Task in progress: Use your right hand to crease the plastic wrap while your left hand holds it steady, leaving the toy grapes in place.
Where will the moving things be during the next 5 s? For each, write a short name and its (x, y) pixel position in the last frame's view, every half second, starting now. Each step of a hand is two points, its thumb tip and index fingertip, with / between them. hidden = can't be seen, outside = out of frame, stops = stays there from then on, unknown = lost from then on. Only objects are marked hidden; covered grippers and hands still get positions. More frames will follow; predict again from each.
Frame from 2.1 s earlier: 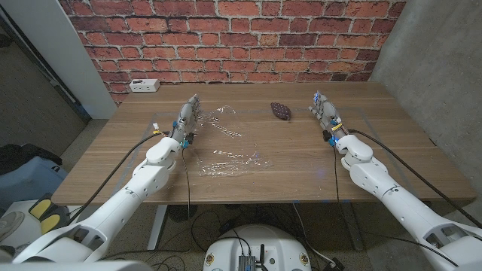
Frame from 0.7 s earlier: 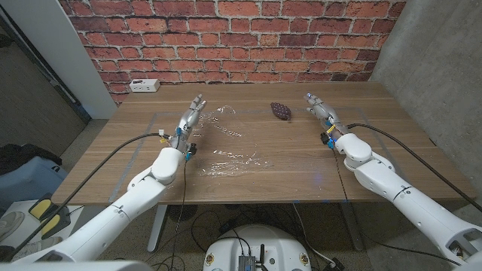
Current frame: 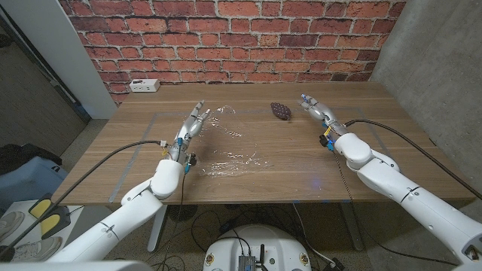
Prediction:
left robot hand: (209, 110)/(203, 100) (210, 115)/(204, 104) (210, 121)/(204, 108) (211, 126)/(204, 112) (211, 133)/(203, 117) (211, 140)/(205, 123) (211, 145)/(206, 130) (210, 150)/(205, 134) (210, 154)/(205, 138) (211, 159)/(206, 144) (209, 166)/(207, 148)
right robot hand: (302, 105)/(302, 96) (296, 108)/(297, 99) (289, 112)/(292, 102) (283, 116)/(288, 105) (285, 123)/(286, 110) (284, 130)/(284, 116) (282, 136)/(281, 123) (278, 142)/(277, 129) (276, 147)/(274, 134) (275, 152)/(273, 139) (276, 157)/(273, 144)

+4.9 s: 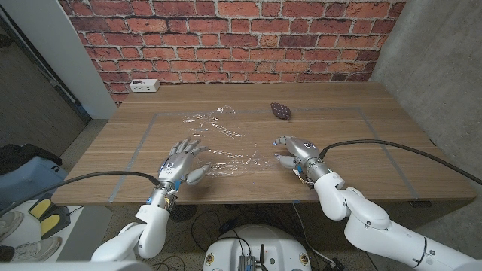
left robot hand: (209, 165)/(207, 148) (207, 169)/(207, 151) (205, 171)/(205, 152) (205, 171)/(205, 153) (205, 172)/(205, 153) (205, 173)/(205, 153) (206, 174)/(205, 154) (207, 176)/(207, 158) (207, 177)/(208, 166) (206, 172)/(207, 168) (208, 170)/(208, 166)
right robot hand: (276, 156)/(273, 143) (275, 163)/(272, 148) (272, 166)/(267, 153) (269, 168)/(265, 157) (268, 167)/(264, 159) (266, 166)/(263, 159) (265, 164)/(262, 159) (263, 161)/(261, 156) (263, 156)/(263, 151) (265, 154)/(265, 150) (269, 150)/(269, 146)

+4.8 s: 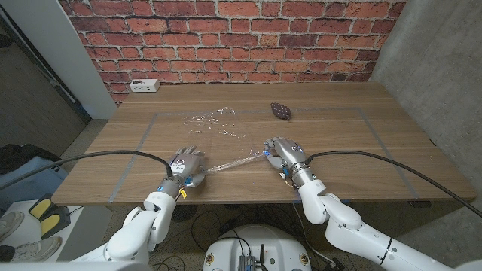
clear plastic wrap: (224, 140) (226, 139) (228, 139) (232, 139) (236, 140) (235, 139) (231, 138) (228, 138) (225, 137) (223, 137) (220, 136)
left robot hand: (206, 171)/(206, 167) (211, 168)/(211, 164) (216, 165)/(216, 160) (219, 165)/(221, 161) (221, 162)/(223, 158) (217, 157)/(219, 154) (210, 154)/(211, 150) (204, 150)/(205, 146) (197, 146)/(198, 142) (191, 142)/(191, 139) (186, 140)/(187, 136)
right robot hand: (266, 153)/(266, 149) (273, 147)/(273, 143) (279, 141)/(279, 136) (281, 134)/(282, 130) (280, 127)/(281, 124) (273, 122)/(274, 119) (264, 118)/(265, 115) (258, 114)/(259, 110) (253, 109)/(254, 105) (249, 104)/(250, 100) (244, 100)/(245, 97)

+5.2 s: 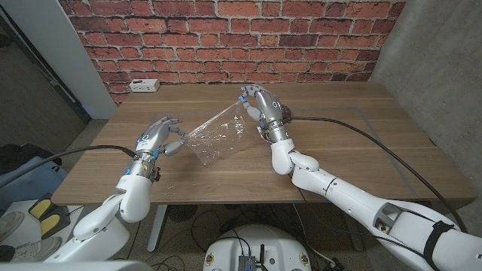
left robot hand: (185, 139)/(186, 135) (182, 138)/(182, 134) (179, 137)/(180, 133) (180, 136)/(181, 131) (181, 138)/(183, 129) (185, 138)/(186, 126) (193, 138)/(192, 126) (199, 140)/(196, 128) (201, 143)/(199, 131) (202, 146)/(201, 135) (202, 148)/(204, 138)
right robot hand: (242, 99)/(242, 96) (238, 99)/(238, 95) (236, 99)/(236, 95) (235, 100)/(233, 95) (233, 102)/(231, 96) (235, 104)/(234, 98) (237, 108)/(236, 101) (240, 113)/(239, 106) (243, 120)/(242, 111) (243, 127)/(244, 117) (244, 133)/(247, 123)

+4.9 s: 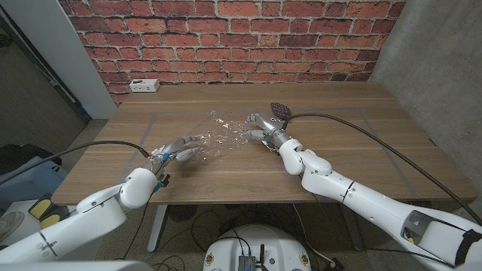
clear plastic wrap: (215, 136) (215, 136) (215, 136) (215, 136) (215, 136) (215, 136) (213, 135) (211, 135) (209, 135) (206, 135) (205, 137)
left robot hand: (202, 148)/(203, 138) (203, 149)/(204, 140) (205, 150)/(205, 143) (207, 149)/(207, 145) stops
right robot hand: (244, 132)/(246, 122) (243, 135)/(249, 126) (244, 136)/(252, 130) (245, 138)/(254, 133) (247, 138)/(252, 134) (246, 137)/(248, 134) (242, 130)/(243, 126) (235, 126)/(236, 122) (228, 124)/(228, 120) (221, 124)/(221, 120) (216, 131)/(215, 126)

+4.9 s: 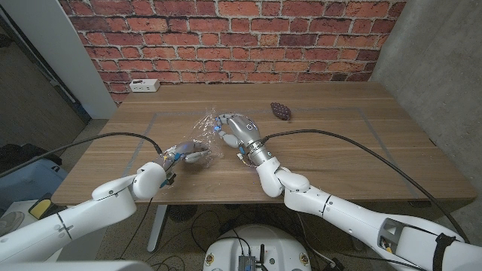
left robot hand: (209, 151)/(209, 148) (209, 151)/(207, 148) (207, 151)/(206, 147) (206, 149)/(204, 146) (205, 148)/(202, 146) (203, 151)/(197, 150) (203, 150)/(195, 151) (202, 144)/(194, 149) (202, 141)/(195, 147) (203, 139)/(197, 145) (204, 138)/(198, 144)
right robot hand: (217, 129)/(216, 125) (212, 135)/(211, 131) (210, 139)/(208, 135) (209, 141)/(206, 137) (208, 143)/(204, 138) (206, 145)/(202, 137) (202, 152)/(196, 141) (197, 158)/(191, 146) (194, 162)/(191, 150) (192, 166)/(193, 152) (199, 150)/(195, 140)

